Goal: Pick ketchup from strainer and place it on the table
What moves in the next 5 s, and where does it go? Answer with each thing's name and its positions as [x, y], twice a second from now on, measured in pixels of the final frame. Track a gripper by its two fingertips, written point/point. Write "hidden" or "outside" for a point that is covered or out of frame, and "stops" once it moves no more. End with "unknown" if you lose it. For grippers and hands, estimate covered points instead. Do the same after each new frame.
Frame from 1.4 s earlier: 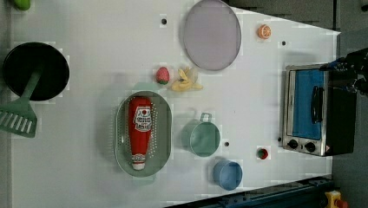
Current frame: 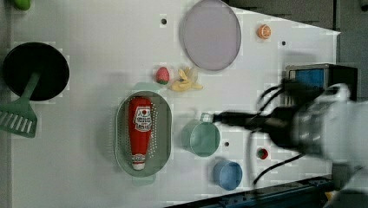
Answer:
red ketchup bottle: [140, 130] [140, 130] [140, 130] [140, 130] [140, 130] [149, 129] [158, 128] [173, 130] [222, 107] [275, 86] [277, 88]
black robot gripper: [213, 118]/[225, 119] [158, 151]/[177, 156] [145, 139]/[164, 141] [136, 133]/[156, 134] [126, 135]/[148, 135] [135, 134]/[156, 135] [144, 132]/[164, 134] [159, 132]/[179, 134] [208, 108]/[228, 110] [262, 88]/[280, 87] [268, 89]/[286, 90]

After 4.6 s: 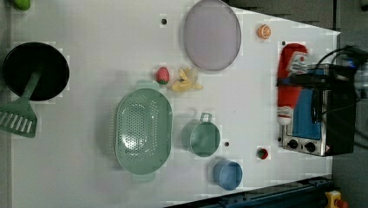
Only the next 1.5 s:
red ketchup bottle: [290, 81] [272, 91] [254, 101] [235, 110]
black robot gripper: [277, 82]/[296, 82] [264, 92]/[282, 93] [251, 101]/[269, 104] [238, 111]/[256, 116]

